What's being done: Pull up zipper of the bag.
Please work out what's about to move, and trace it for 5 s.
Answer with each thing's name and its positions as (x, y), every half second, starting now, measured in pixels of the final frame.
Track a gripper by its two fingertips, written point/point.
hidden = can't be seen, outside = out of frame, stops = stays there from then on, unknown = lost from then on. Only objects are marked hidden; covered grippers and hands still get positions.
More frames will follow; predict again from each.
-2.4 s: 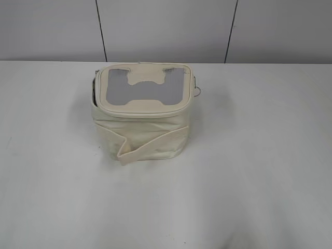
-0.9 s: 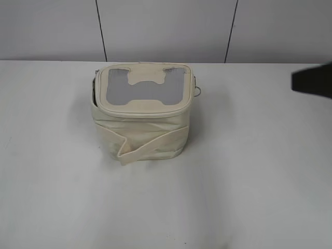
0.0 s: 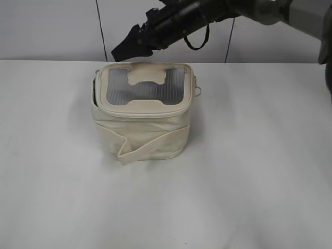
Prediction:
metal ring zipper pull: hidden hidden hidden hidden hidden hidden hidden (89, 84) (81, 98) (114, 137) (136, 133)
robot's left gripper: outside outside (23, 41)/(33, 41) (59, 77)/(65, 79) (87, 93)/(93, 99) (96, 83)/(102, 90) (104, 88)/(104, 88) (90, 93)/(90, 93) (73, 108)/(73, 108) (110, 154)/(110, 154) (137, 148)/(137, 148)
robot's right gripper: (117, 53)/(127, 49) (121, 64)/(127, 61) (124, 65)/(125, 64) (124, 65)/(125, 64) (124, 65)/(125, 64) (124, 65)/(125, 65) (124, 65)/(125, 65) (124, 65)/(125, 65) (123, 65)/(124, 65) stops

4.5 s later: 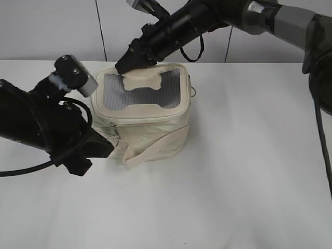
metal ring zipper pull: (114, 137) (135, 133) (137, 136) (131, 136) (131, 136) (132, 136) (133, 135) (133, 135) (132, 135) (132, 135) (129, 134)
robot's left gripper: (108, 153)/(108, 153) (137, 148)/(137, 148) (89, 102)/(99, 109) (133, 30)/(141, 34) (159, 61)/(163, 65) (156, 74)/(157, 75) stops
robot's right gripper: (120, 66)/(121, 66) (121, 66)/(122, 66) (161, 40)/(172, 43) (214, 58)/(224, 61) (209, 85)/(223, 85) (204, 88)/(218, 84) (198, 101)/(212, 95) (186, 101)/(198, 93) (181, 97)/(195, 87) (180, 92)/(181, 91) (195, 105)/(196, 105)

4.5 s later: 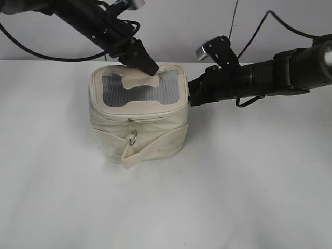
metal ring zipper pull: (132, 135) (128, 134) (124, 132) stops
robot's left gripper: (155, 74)/(156, 75) (155, 74)/(156, 74) (157, 72)/(158, 72) (157, 73)/(159, 73) (133, 43)/(137, 42) (64, 45)/(70, 46) outside stops
robot's right gripper: (180, 93)/(181, 92) (196, 105)/(196, 105) (186, 136)/(187, 136) (114, 145)/(116, 144) (166, 139)/(185, 134) (255, 141)/(276, 139) outside outside stops

